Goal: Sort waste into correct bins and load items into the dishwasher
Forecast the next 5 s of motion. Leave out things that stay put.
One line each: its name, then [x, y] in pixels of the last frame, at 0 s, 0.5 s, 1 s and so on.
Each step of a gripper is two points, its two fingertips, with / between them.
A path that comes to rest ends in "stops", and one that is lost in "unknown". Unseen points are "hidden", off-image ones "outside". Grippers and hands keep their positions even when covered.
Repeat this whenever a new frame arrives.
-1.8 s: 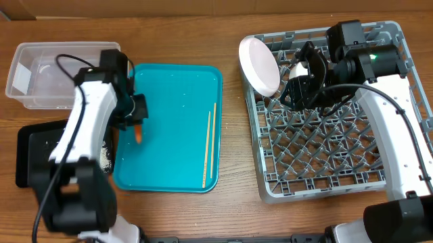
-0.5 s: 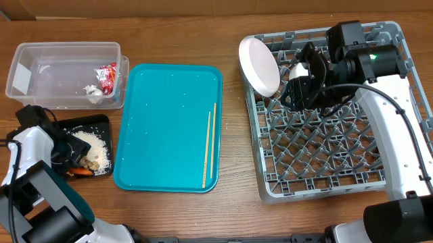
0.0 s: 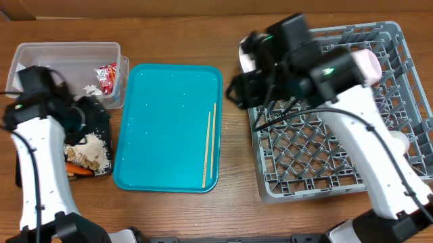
wooden chopstick: [206, 149] [206, 149] [204, 149] [205, 148] [232, 142] [271, 134] [272, 138] [272, 142] stops
robot's left gripper: [90, 131]/[111, 115] [95, 136]/[127, 119] stops
robot's right gripper: [224, 101]/[243, 94] [188, 147]/[206, 144] [195, 153]/[210, 151] [202, 153]/[203, 153] [236, 129]/[236, 129] [273, 136]/[274, 136] [268, 143]/[280, 140] [239, 112]/[256, 110] [202, 137]/[218, 133] [204, 142]/[220, 138] [207, 144]/[222, 141]

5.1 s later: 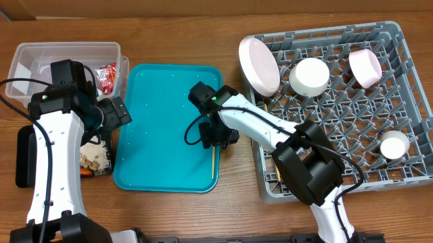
wooden chopstick: [214, 140] [214, 140] [214, 140] [213, 141] [210, 142] [215, 144] [253, 133] [268, 138] [270, 140] stops
robot's left gripper: [94, 135]/[126, 118] [94, 135]/[126, 118] [94, 135]/[126, 118] [94, 135]/[126, 118] [94, 135]/[126, 118] [94, 135]/[126, 118] [94, 135]/[126, 118] [94, 135]/[126, 118] [94, 135]/[126, 118] [95, 135]/[127, 118] [129, 141]/[164, 139]
robot's right gripper: [208, 146]/[223, 143] [211, 140]/[225, 137] [204, 134]/[219, 131] [201, 138]/[216, 135] [206, 139]/[216, 137] [212, 144]/[213, 144] [254, 119]/[254, 119] [268, 132]/[268, 132] [267, 137]/[275, 135] [271, 111]/[291, 112] [300, 97]/[331, 106]

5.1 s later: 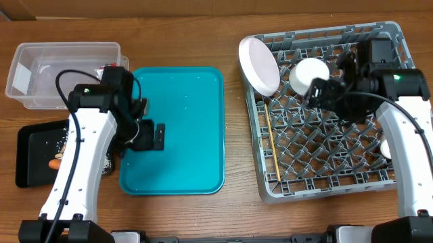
robot's left gripper: [128, 153]/[163, 149] [126, 147]/[162, 147] [119, 153]/[158, 156] [119, 153]/[158, 156] [119, 153]/[158, 156] [119, 153]/[158, 156] [119, 153]/[158, 156] [119, 153]/[158, 156] [116, 159]/[155, 162] [121, 140]/[159, 144] [123, 142]/[159, 144]
robot's right gripper: [304, 105]/[337, 114] [317, 119]/[352, 126] [332, 130]/[371, 137] [331, 130]/[370, 137] [329, 137]/[369, 138] [309, 136]/[344, 132] [306, 138]/[340, 135] stops

